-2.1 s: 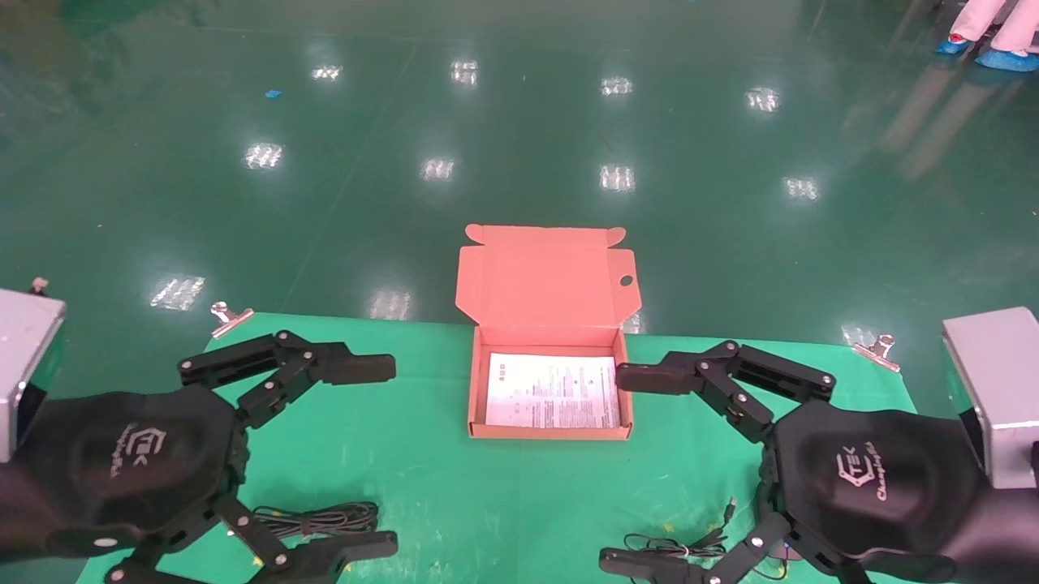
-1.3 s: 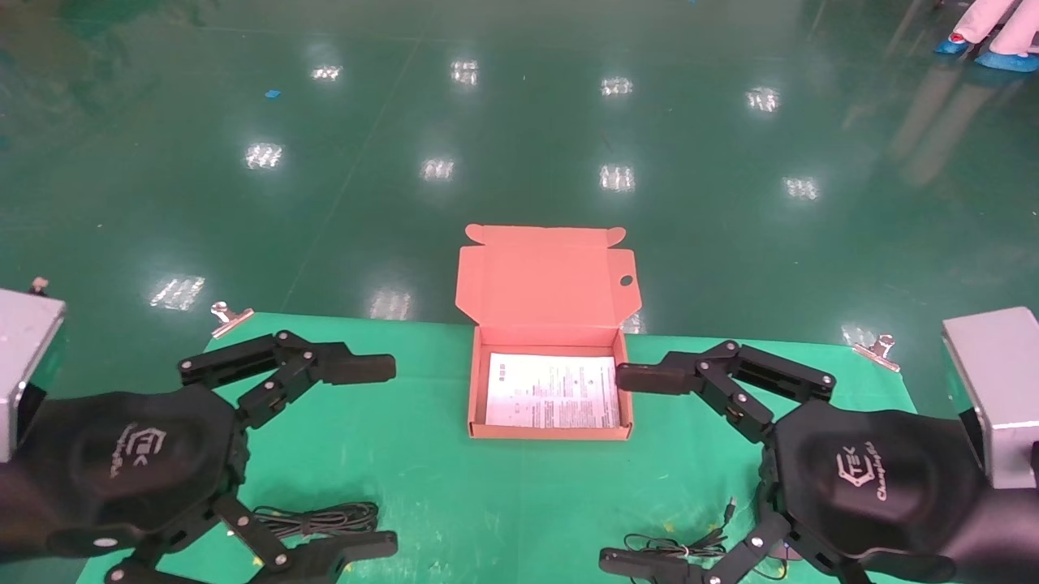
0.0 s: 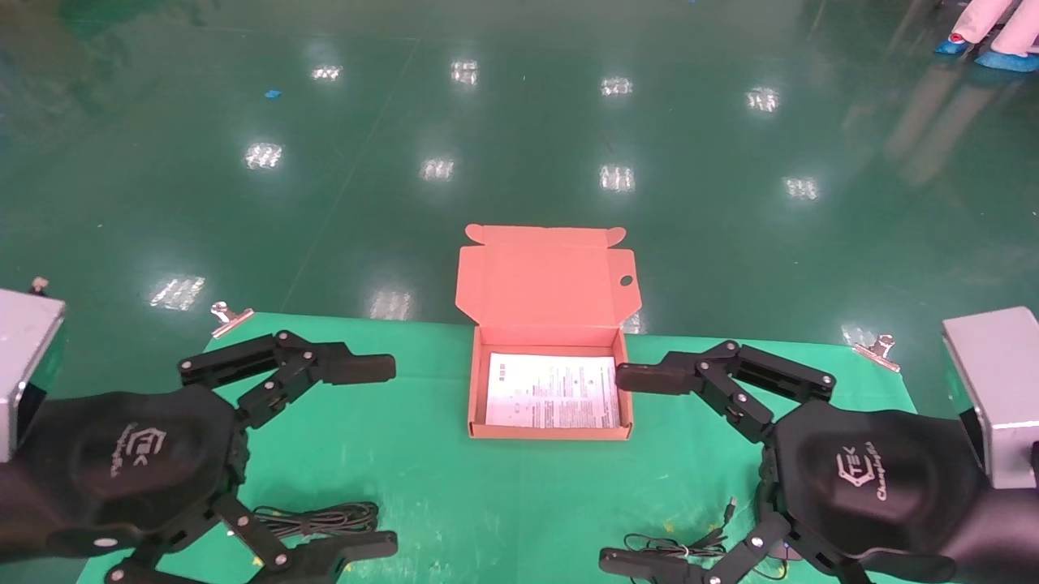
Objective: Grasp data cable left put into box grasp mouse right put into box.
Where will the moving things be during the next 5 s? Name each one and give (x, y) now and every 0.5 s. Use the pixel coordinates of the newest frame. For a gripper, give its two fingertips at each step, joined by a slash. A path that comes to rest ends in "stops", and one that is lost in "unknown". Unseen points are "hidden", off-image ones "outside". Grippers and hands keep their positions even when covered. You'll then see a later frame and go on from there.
black coiled data cable: (315, 521) (315, 521) (315, 521) (315, 521) (315, 521) (315, 521) (315, 521) (315, 519) (316, 517) (327, 448) (343, 335)
black wired mouse: (779, 519) (779, 519) (779, 519) (779, 519) (779, 519) (779, 519) (779, 519) (779, 519) (779, 519) (734, 457) (660, 352)
robot's left gripper: (379, 525)/(380, 383) (387, 543)/(389, 402) outside/(392, 511) outside/(323, 522) (288, 577)/(301, 505) (294, 569)/(296, 503) (297, 563)/(296, 500) (299, 557)/(298, 507) (301, 545)/(301, 519) (265, 533)/(266, 523) (241, 377)/(241, 369)
robot's right gripper: (632, 534)/(637, 397) (642, 558)/(643, 419) outside/(712, 548) outside/(758, 564) outside/(742, 531) outside/(705, 525) outside/(696, 527) (728, 582)/(698, 531) (719, 572)/(702, 542) (739, 520)/(735, 511) (713, 295)/(713, 291)

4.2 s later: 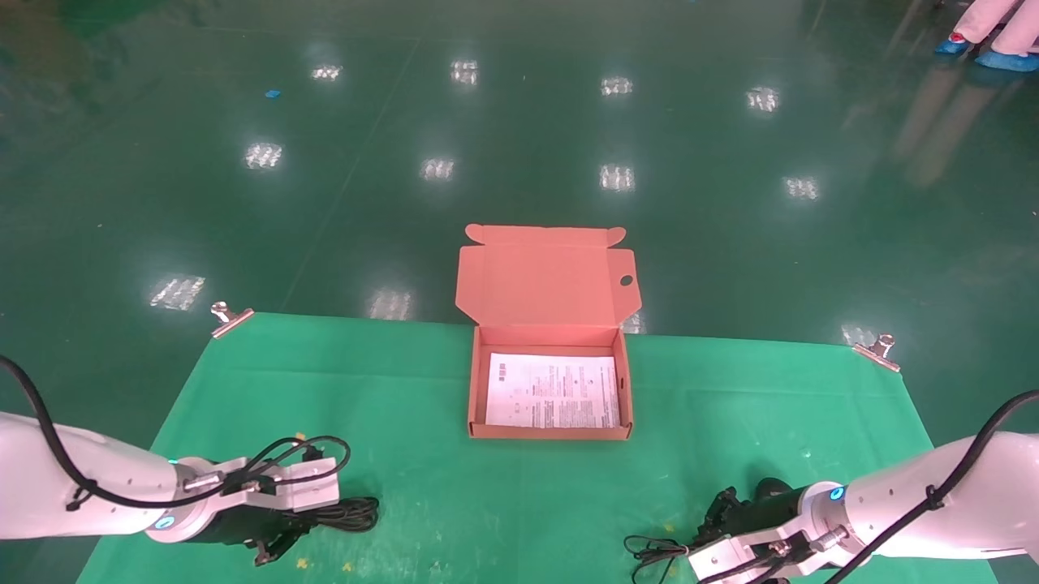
black coiled data cable: (317, 516) (333, 403) (350, 290) (361, 204) (346, 225) (327, 242) (312, 248) (337, 259) (411, 291) (511, 335) (553, 359)
black wired mouse: (779, 519) (704, 415) (630, 311) (568, 235) (560, 273) (544, 318) (526, 366) (531, 392) (539, 400) (544, 404) (545, 406)
robot's left gripper: (298, 542)/(298, 525) (237, 492)/(238, 483) (275, 304)/(274, 296) (346, 225)/(344, 217) (340, 234)/(339, 226) (304, 259)/(303, 251) (294, 264)/(292, 256) (313, 270)/(312, 262) (392, 299)/(392, 292) (498, 335)/(498, 328) (535, 368)/(536, 361)
robot's right gripper: (720, 565)/(709, 545) (748, 444)/(747, 439) (661, 210)/(661, 206) (554, 143)/(554, 138) (529, 177)/(529, 173) (524, 246)/(524, 243) (514, 297)/(514, 294) (543, 332)/(544, 328) (570, 330)/(574, 320) (639, 313)/(651, 284) (664, 322)/(683, 273)

